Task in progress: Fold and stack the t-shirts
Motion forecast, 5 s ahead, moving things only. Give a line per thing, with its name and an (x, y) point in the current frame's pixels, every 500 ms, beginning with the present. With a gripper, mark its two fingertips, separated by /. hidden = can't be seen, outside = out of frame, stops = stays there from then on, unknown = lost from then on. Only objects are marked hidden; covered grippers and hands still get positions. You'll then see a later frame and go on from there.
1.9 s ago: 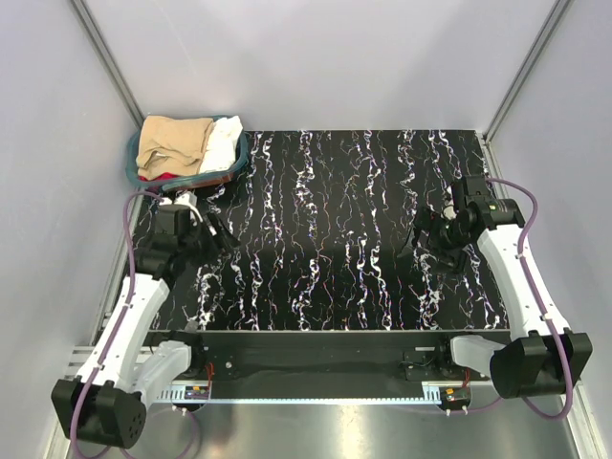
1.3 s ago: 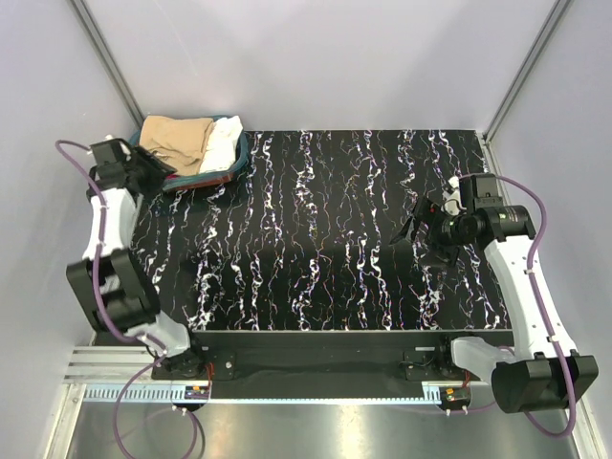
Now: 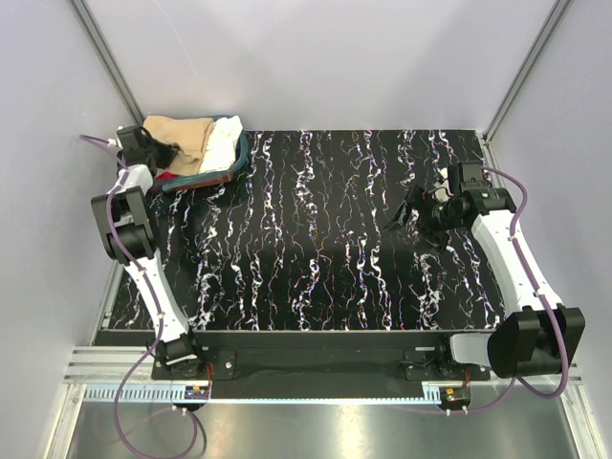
tan t-shirt: (174, 146) (174, 144) (220, 172) (279, 237) (292, 263) (292, 269) (292, 269) (292, 269) (293, 269) (309, 248) (406, 227)
robot's left gripper: (177, 149)/(178, 149) (177, 124)/(177, 124) (206, 36)/(206, 36) (296, 165)/(296, 165) (297, 210)/(323, 207) (229, 281)/(246, 276) (252, 292)/(265, 286) (261, 299)/(270, 295) (265, 288)/(265, 288) (271, 212)/(271, 212) (342, 200)/(342, 200)
robot's right gripper: (385, 230)/(409, 248) (384, 224)/(408, 241) (378, 216)/(404, 229) (337, 268)/(361, 261) (326, 284)/(352, 282) (304, 292)/(325, 293) (282, 287)/(298, 286) (277, 295)/(289, 293) (301, 290)/(301, 290) (391, 222)/(391, 222) (523, 151)/(523, 151)

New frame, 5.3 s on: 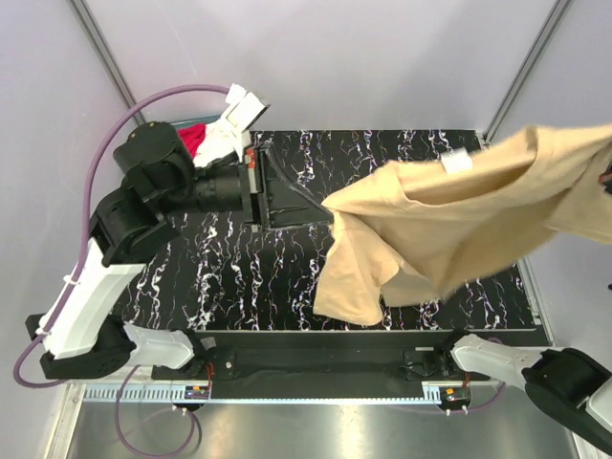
tan t-shirt: (459, 217) (377, 240) (325, 262) (328, 259) (338, 248) (349, 238) (349, 238) (349, 238) (344, 239) (344, 239) (340, 224)
robot's left gripper: (332, 213)/(332, 213) (234, 252)/(234, 252) (199, 264)/(227, 255) (267, 270)/(289, 264) (290, 265)/(313, 256) (293, 243)/(317, 237) (258, 294)/(279, 282) (260, 290)/(268, 285) (208, 278)/(218, 271) (253, 252)/(269, 246) (273, 228)/(289, 221)
robot's right gripper: outside (348, 102)/(348, 102) (334, 211)/(357, 206) (389, 279)/(405, 284) (408, 265)/(421, 273) (411, 205)/(432, 213) (393, 234)/(419, 246) (389, 256)/(413, 269) (388, 257)/(411, 269) (395, 254)/(416, 263) (391, 231)/(413, 238)

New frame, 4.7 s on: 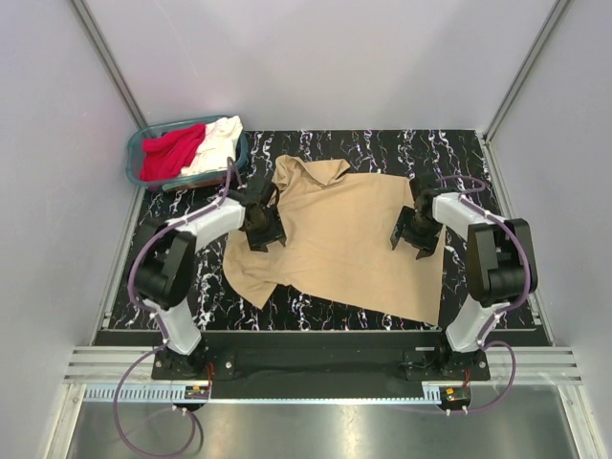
tan t-shirt: (344, 239) (337, 211) (338, 210) (338, 210) (338, 210) (338, 210) (341, 212) (342, 212) (342, 212) (344, 209) (355, 184)
robot's left gripper: (267, 250)/(283, 244) (268, 214)/(284, 207) (250, 251)/(263, 245) (250, 288)/(262, 280) (259, 277)/(271, 270) (265, 272)/(270, 269) (262, 274)/(262, 274) (268, 272)/(268, 272) (269, 275)/(269, 275) (268, 273)/(268, 273) (260, 227)/(260, 227)
robot's right gripper: (395, 249)/(416, 257) (386, 213)/(409, 220) (397, 215)/(425, 225) (401, 257)/(428, 269) (401, 261)/(428, 273) (401, 260)/(428, 274) (411, 265)/(430, 280) (426, 280)/(434, 290) (427, 281)/(431, 288) (430, 288)/(430, 288) (448, 246)/(448, 246)

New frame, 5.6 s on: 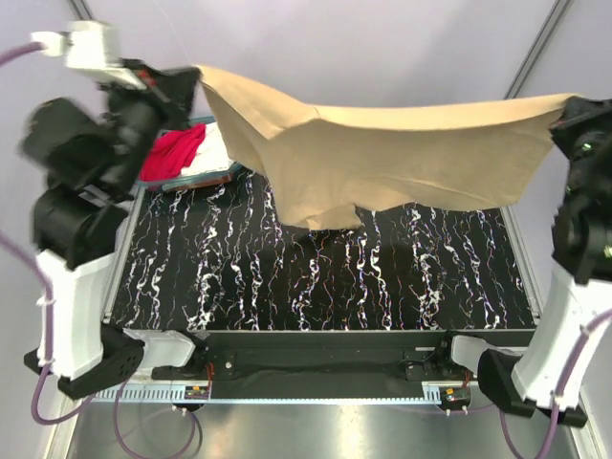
tan t-shirt: (368, 153) (367, 190) (366, 226) (366, 249) (369, 244) (366, 225) (353, 172) (316, 176) (331, 231) (372, 249) (371, 236)
robot's left gripper: (192, 66)/(192, 66) outside (269, 117)/(269, 117) (284, 150)/(284, 150) (287, 149)/(287, 149) (283, 127)/(283, 127) (201, 32)/(201, 32) outside (226, 66)/(226, 66) (282, 146)/(282, 146) (286, 150)/(286, 150)
robot's right gripper: (577, 99)/(577, 99) outside (498, 175)/(498, 175) (468, 181)/(468, 181) (470, 172)/(470, 172) (474, 178)/(474, 178) (550, 103)/(550, 103) outside (529, 142)/(529, 142) (472, 183)/(472, 183) (474, 173)/(474, 173)

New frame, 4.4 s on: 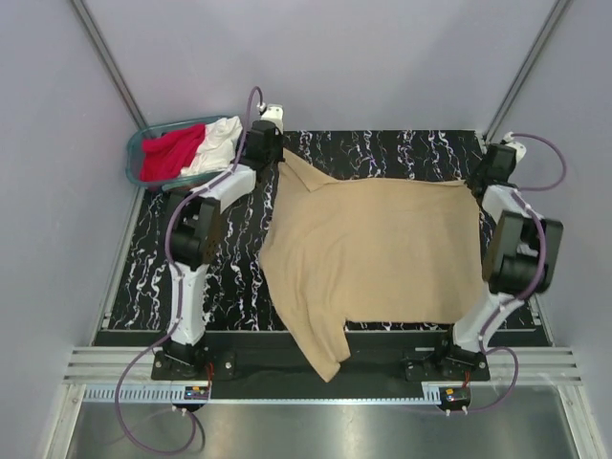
tan t-shirt: (373, 252) (371, 239) (371, 239) (371, 245) (371, 249) stops
robot's left gripper: (276, 146)/(276, 146) (287, 145)/(287, 145) (288, 155)/(288, 155) (295, 183)/(295, 183) (288, 196)/(288, 196) (285, 216)/(285, 216) (282, 230)/(286, 229) (257, 226)/(275, 222) (276, 192)/(284, 190) stops
robot's right gripper: (477, 181)/(477, 181) (478, 164)/(478, 164) (469, 187)/(469, 187) (483, 187)/(483, 187) (485, 190)/(485, 190) (483, 199)/(483, 199) (486, 209)/(490, 212) (463, 198)/(482, 214) (422, 193)/(433, 205) (429, 189)/(439, 200) (434, 187)/(444, 199)

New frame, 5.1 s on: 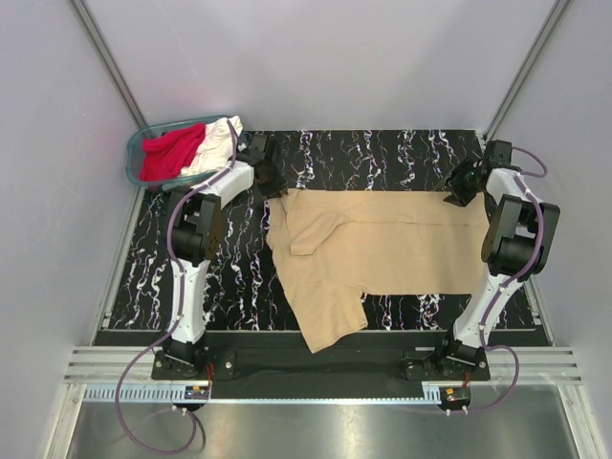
tan t-shirt: (371, 251) (371, 251) (369, 250) (366, 249) (366, 249) (366, 248) (366, 248) (365, 242) (363, 233) stops
robot's left gripper: (280, 195)/(285, 192) (278, 193)/(278, 193) (270, 185)/(270, 185) (271, 181)/(274, 180) (267, 191)/(275, 186) (263, 193)/(273, 188) (268, 192)/(271, 190) (266, 188)/(266, 188) (266, 171)/(267, 171) (246, 181)/(259, 176) (278, 222)/(291, 219)
robot's right gripper: (435, 188)/(444, 199) (448, 189)/(456, 198) (460, 190)/(464, 195) (467, 182)/(471, 189) (465, 186)/(470, 192) (466, 184)/(472, 191) (466, 187)/(471, 194) (470, 188)/(470, 188) (469, 180)/(470, 181) (467, 169)/(479, 183) (355, 201)/(368, 209)

